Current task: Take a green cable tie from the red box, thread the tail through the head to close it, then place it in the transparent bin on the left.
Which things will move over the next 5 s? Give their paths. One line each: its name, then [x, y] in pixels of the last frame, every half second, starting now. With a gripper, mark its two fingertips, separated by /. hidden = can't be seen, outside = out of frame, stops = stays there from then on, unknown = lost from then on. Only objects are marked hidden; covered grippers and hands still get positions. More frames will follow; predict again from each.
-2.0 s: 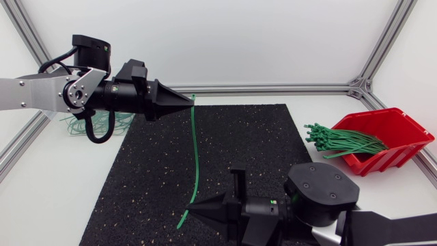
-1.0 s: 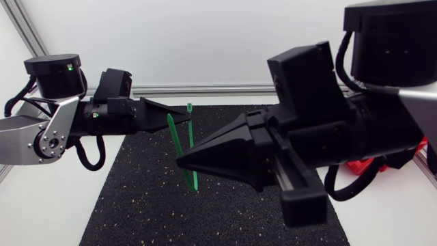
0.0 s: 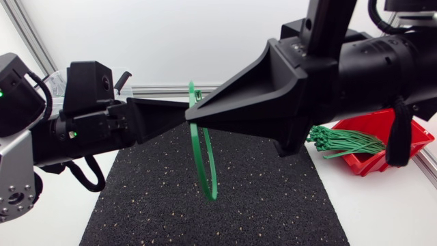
green cable tie: [204, 144] [230, 158] [241, 170] [238, 171] [230, 169] [225, 165] [222, 166] stops
robot's left gripper: [204, 110]/[204, 110] [214, 111]/[214, 111] [218, 109]/[218, 109] [222, 111]/[222, 111] [223, 112]/[223, 112] [214, 107]/[214, 107] [214, 112]/[214, 112] [213, 115]/[213, 115] [211, 112]/[211, 112] [211, 113]/[212, 113] [212, 116]/[212, 116]
robot's right gripper: [181, 118]/[181, 118] [210, 117]/[210, 117] [224, 136]/[224, 136] [208, 138]/[208, 138] [198, 130]/[198, 130] [196, 122]/[196, 122] [192, 123]/[192, 123] [192, 122]/[192, 122] [192, 122]/[192, 122] [190, 116]/[190, 116] [191, 120]/[191, 120]

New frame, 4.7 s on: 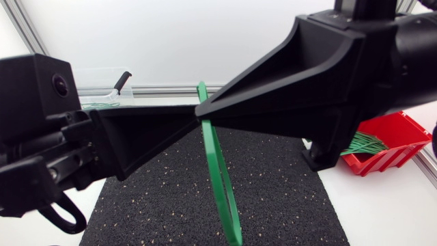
green cable tie: [219, 165] [221, 166] [222, 168] [223, 169] [223, 170] [219, 168] [216, 166] [215, 168] [212, 170] [209, 172] [214, 172]
robot's left gripper: [212, 115]/[212, 115] [212, 116]/[212, 116] [213, 116]/[213, 116] [214, 114]/[214, 114] [217, 119]/[217, 119] [215, 119]/[215, 119] [211, 118]/[211, 119] [212, 122]/[212, 122] [211, 128]/[211, 129] stops
robot's right gripper: [190, 115]/[190, 115] [192, 122]/[192, 122] [196, 121]/[196, 121] [196, 129]/[196, 129] [195, 125]/[195, 125] [198, 120]/[198, 120] [192, 123]/[192, 123] [190, 103]/[190, 103] [196, 109]/[196, 109] [194, 115]/[194, 115] [200, 99]/[204, 114]

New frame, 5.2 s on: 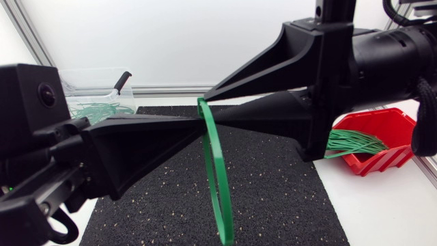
green cable tie: [216, 172] [222, 176] [207, 170] [213, 174] [215, 176] [216, 178] [218, 180] [221, 181] [223, 185] [193, 153] [114, 80]
robot's left gripper: [208, 128]/[208, 128] [214, 133]/[214, 133] [203, 143]/[203, 143] [209, 151]/[210, 152] [214, 154]/[214, 154] [214, 156]/[214, 156] [214, 161]/[214, 162] [215, 165]/[215, 165] [220, 174]/[220, 174] [188, 135]/[188, 135] [105, 74]/[105, 74]
robot's right gripper: [199, 97]/[205, 119] [210, 87]/[217, 116] [226, 82]/[231, 105] [222, 105]/[226, 121] [209, 121]/[214, 135] [204, 131]/[208, 140] [203, 138]/[205, 141] [202, 141]/[202, 141] [199, 139]/[199, 139] [208, 140]/[220, 150] [227, 141]/[250, 148]

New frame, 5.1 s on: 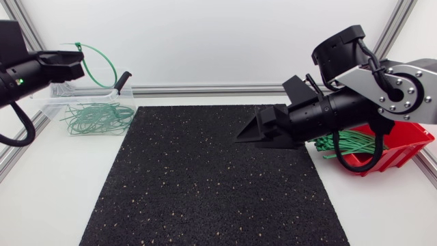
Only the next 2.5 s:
green cable tie: [96, 64] [75, 53] [88, 98] [94, 118] stops
robot's left gripper: [83, 54]/[83, 54] [63, 45]/[63, 45] [74, 83]/[98, 81] [72, 103]/[104, 101] [64, 130]/[99, 128] [56, 144]/[94, 143]
robot's right gripper: [230, 140]/[254, 147] [244, 154]/[267, 156] [261, 154]/[284, 154] [310, 140]/[337, 140] [337, 145]/[374, 141] [339, 148]/[379, 145]

